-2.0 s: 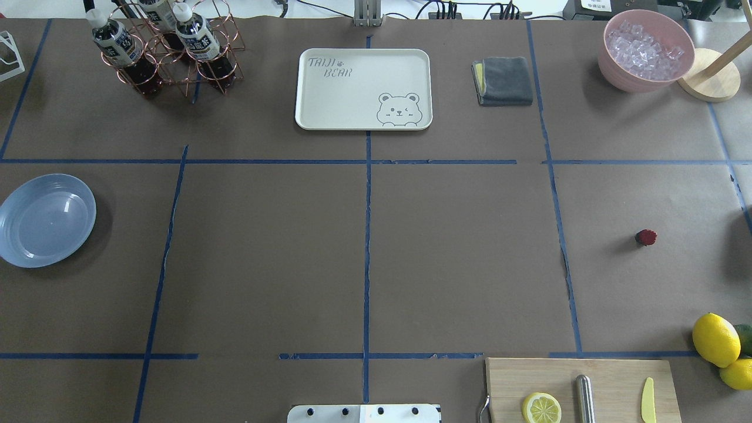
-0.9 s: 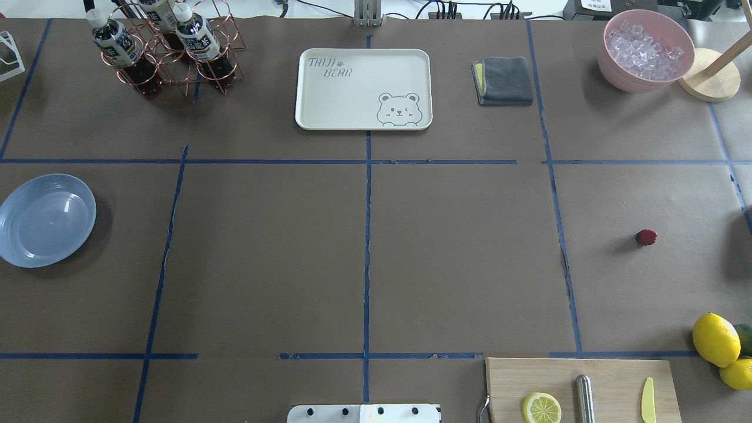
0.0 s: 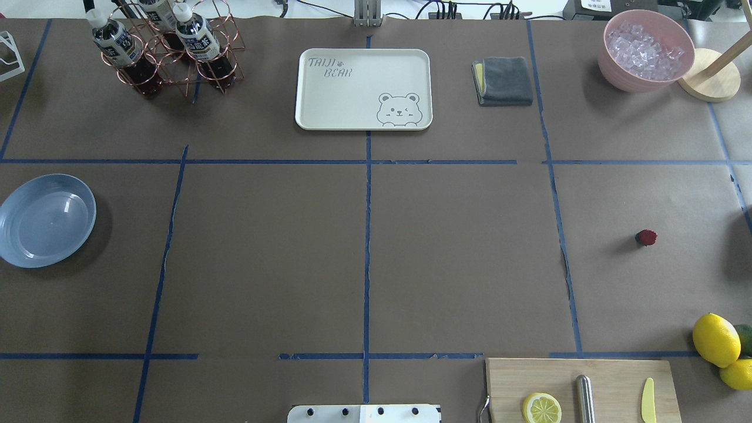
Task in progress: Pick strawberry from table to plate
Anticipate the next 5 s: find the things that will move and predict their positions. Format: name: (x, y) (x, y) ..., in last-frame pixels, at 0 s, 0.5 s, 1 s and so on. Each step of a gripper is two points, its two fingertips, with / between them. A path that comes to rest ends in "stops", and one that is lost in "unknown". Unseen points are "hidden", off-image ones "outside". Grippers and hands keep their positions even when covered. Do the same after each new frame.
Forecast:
blue plate: (46, 220) (46, 220) (46, 220) (46, 220) (59, 216) (139, 209) (277, 221) (360, 242) (374, 253) stops
robot's left gripper: outside outside outside/(11, 218) outside/(13, 224) (8, 218)/(11, 219) (77, 196)/(78, 196) (238, 231)/(240, 230) (312, 247)/(314, 246) (324, 262)/(327, 261) (317, 262)/(336, 258) (306, 256)/(345, 248)
robot's right gripper: outside outside outside outside outside outside outside outside outside outside (688, 249)/(724, 247)

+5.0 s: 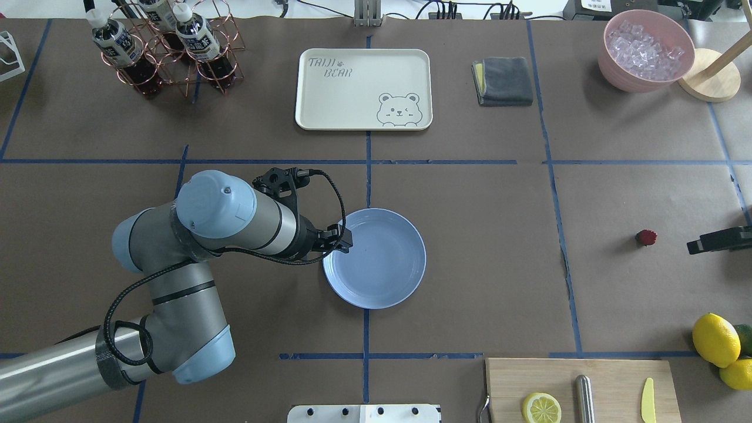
robot's left gripper: (306, 256)/(345, 248) (305, 255)/(344, 247) (303, 256)/(342, 248) (303, 256)/(342, 248) (303, 256)/(342, 248) (301, 255)/(342, 247) (285, 233)/(327, 223) (246, 211)/(290, 198) (237, 205)/(281, 191) stops
robot's right gripper: (688, 249)/(724, 247) (637, 254)/(676, 251) (628, 246)/(667, 244) (630, 245)/(657, 243) (629, 236)/(643, 235) (604, 227)/(617, 226) (494, 237)/(507, 239) (372, 258)/(387, 261) (361, 260)/(376, 263) stops

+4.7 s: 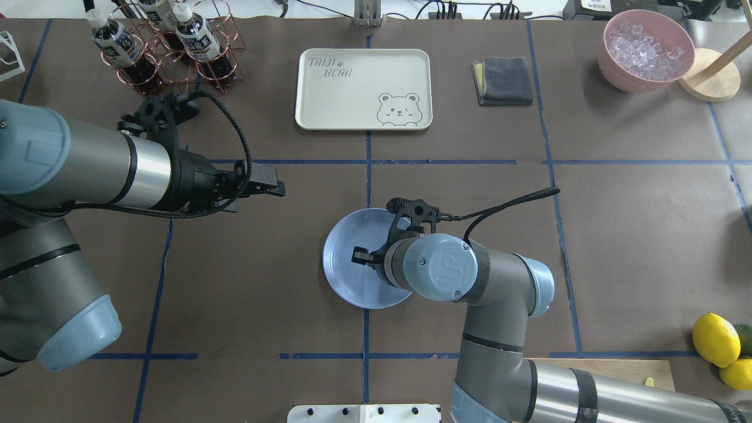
robot's left gripper: (238, 205)/(282, 190) (237, 205)/(281, 191) (236, 205)/(279, 191) (235, 206)/(279, 191) (235, 206)/(279, 191) (214, 211)/(257, 199) (114, 185)/(159, 188) outside/(11, 182) outside outside outside
robot's right gripper: (367, 259)/(381, 263) (364, 259)/(379, 262) (366, 259)/(380, 263) (360, 259)/(384, 264) (349, 253)/(392, 263) (391, 240)/(438, 253) (517, 218)/(566, 223) (670, 194)/(716, 188) outside outside outside

